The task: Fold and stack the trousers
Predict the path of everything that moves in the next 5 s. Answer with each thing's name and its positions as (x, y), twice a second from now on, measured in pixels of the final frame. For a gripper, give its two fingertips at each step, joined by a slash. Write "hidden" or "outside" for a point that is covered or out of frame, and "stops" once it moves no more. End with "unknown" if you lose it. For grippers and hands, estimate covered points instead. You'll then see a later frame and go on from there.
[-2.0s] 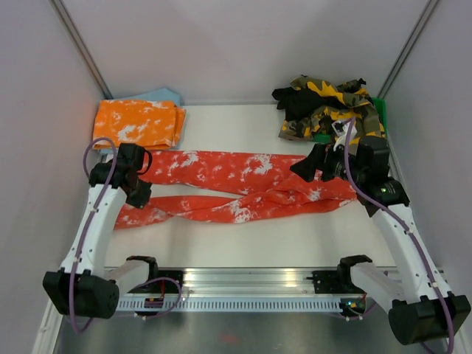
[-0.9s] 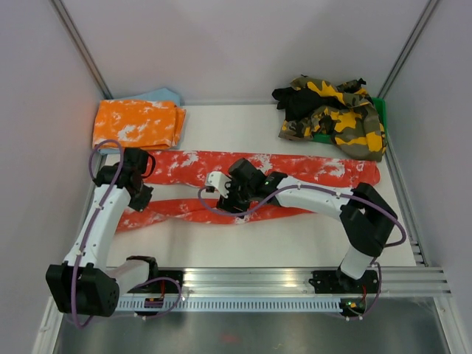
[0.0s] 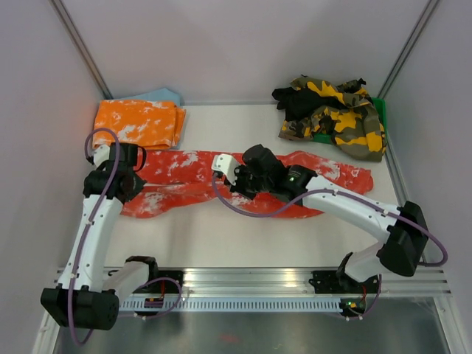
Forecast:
red and white tie-dye trousers: (243, 182) (240, 189) (239, 190) (237, 190) (235, 190) (234, 190) (234, 190) (235, 190) (249, 196) (256, 201) (257, 202)
robot's left gripper: (133, 190)/(133, 190) (126, 193)/(131, 188) (129, 187)/(147, 175) (170, 208)/(178, 202) (246, 202)/(256, 204) (285, 216)/(298, 224) (317, 202)/(320, 203) (313, 208)/(313, 208) (313, 241)/(313, 241) (309, 255)/(309, 255) (309, 221)/(310, 222)
robot's right gripper: (232, 188)/(232, 188) (231, 208)/(232, 205) (264, 172)/(286, 161) (314, 198)/(339, 204) (335, 190)/(351, 202) (348, 164)/(348, 164) (338, 155)/(338, 155) (337, 150)/(337, 150) (333, 161)/(335, 161) (332, 163)/(352, 172) (331, 161)/(340, 164)

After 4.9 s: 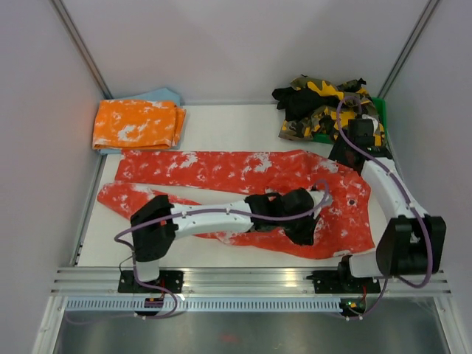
red and white tie-dye trousers: (257, 202) (257, 202) (258, 201) (263, 197) (264, 195) (264, 195) (264, 195) (258, 195) stops
robot's left gripper: (312, 242)/(312, 242) (260, 159)/(266, 160) (230, 172)/(234, 171) (201, 170)/(208, 168) (136, 194)/(153, 175) (133, 230)/(138, 207) (136, 210)/(136, 210) (96, 205)/(99, 199) (103, 216)/(118, 193) (113, 203)/(128, 181) (114, 196)/(129, 175)
robot's right gripper: (333, 156)/(347, 161) (327, 174)/(335, 176) (331, 177)/(337, 179) (330, 165)/(340, 169) (263, 165)/(279, 164) (242, 192)/(257, 188) (250, 191)/(266, 187) (256, 186)/(274, 183) (280, 195)/(298, 197) (302, 220)/(302, 220) (328, 226)/(328, 226)

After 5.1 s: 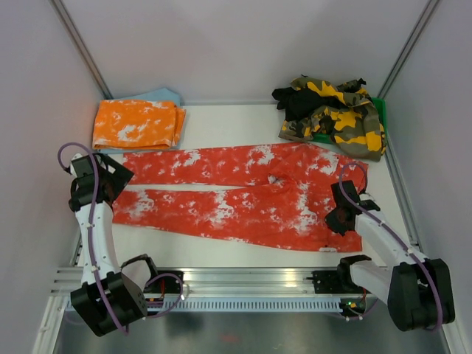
red and white tie-dye trousers: (257, 196) (260, 200) (263, 203) stops
robot's left gripper: (114, 196)/(129, 175) (113, 194)/(129, 173) (114, 193)/(129, 172) (147, 178)/(149, 176) (152, 179)/(152, 179) (150, 174)/(150, 174) (139, 172)/(139, 172) (134, 155)/(146, 145) (153, 189)/(170, 178) (155, 190)/(172, 178) (155, 185)/(173, 175)
robot's right gripper: (329, 227)/(329, 227) (351, 224)/(351, 224) (377, 235)/(377, 235) (367, 175)/(368, 176) (351, 185)/(351, 185) (359, 186)/(359, 186) (360, 183)/(361, 185) (339, 159)/(349, 165) (326, 219)/(326, 219) (328, 229)/(328, 229) (325, 233)/(325, 233)

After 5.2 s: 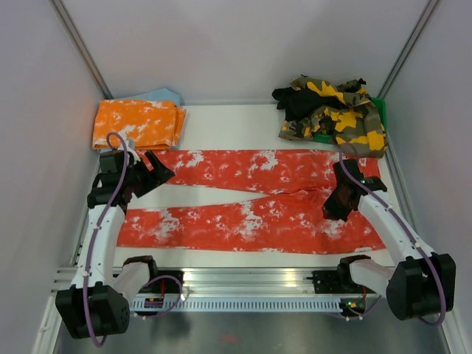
robot's left gripper: (156, 184)/(173, 173) (153, 183)/(172, 170) (142, 200)/(156, 179) (135, 227)/(145, 202) (139, 225)/(150, 201) (139, 224)/(150, 200) (139, 225)/(150, 201) (139, 233)/(147, 208) (137, 251)/(135, 228) (121, 258)/(116, 237) (116, 254)/(114, 230)
robot's right gripper: (324, 216)/(325, 216) (340, 156)/(360, 173) (367, 183)/(378, 206) (379, 201)/(386, 227) (386, 218)/(391, 245) (377, 230)/(381, 255) (376, 233)/(380, 252) (378, 238)/(378, 238) stops

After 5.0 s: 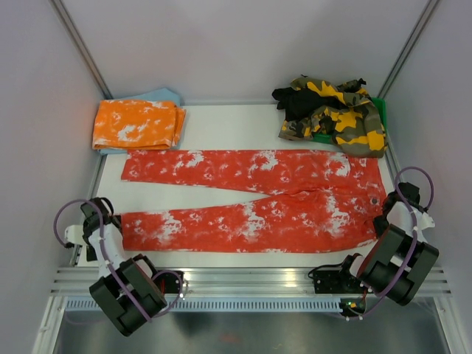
red and white tie-dye trousers: (264, 203) (264, 203) (267, 196) (260, 181) (255, 174) (258, 179) (259, 177) (260, 174) stops
robot's left gripper: (116, 254)/(115, 230) (112, 241)/(112, 240) (101, 229)/(101, 229) (98, 204)/(98, 204) (88, 187)/(88, 187) (101, 191)/(101, 191) (106, 178)/(106, 178) (108, 173)/(108, 173) (111, 164)/(111, 164) (114, 164)/(114, 164) (100, 165)/(112, 145)
robot's right gripper: (378, 237)/(378, 237) (378, 237)/(378, 237) (380, 232)/(380, 232) (390, 190)/(390, 190) (388, 175)/(388, 175) (378, 179)/(378, 179) (370, 166)/(370, 166) (367, 162)/(367, 162) (365, 158)/(365, 158) (363, 159)/(363, 159) (358, 127)/(374, 144)

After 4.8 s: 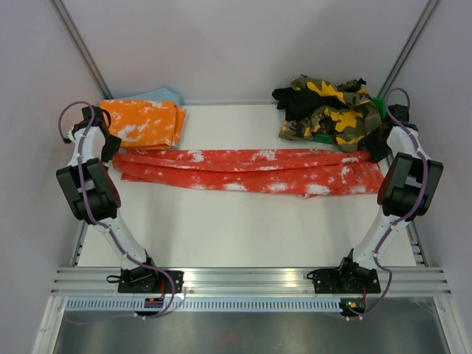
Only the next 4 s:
red and white tie-dye trousers: (260, 171) (260, 171) (260, 171) (259, 171) (259, 171) (259, 171) (256, 183) (255, 192) (256, 193)
robot's left gripper: (106, 172)/(115, 153) (108, 151)/(125, 131) (171, 169)/(171, 169) (172, 182)/(172, 182) (171, 174)/(171, 174) (173, 174)/(173, 174) (167, 190)/(167, 190) (163, 210)/(163, 210) (137, 171)/(159, 155)
robot's right gripper: (360, 149)/(368, 160) (354, 113)/(374, 126) (337, 172)/(339, 173) (334, 174)/(335, 174) (333, 178)/(334, 178) (333, 179)/(333, 179) (336, 193)/(336, 193) (339, 207)/(339, 207) (343, 169)/(344, 169)

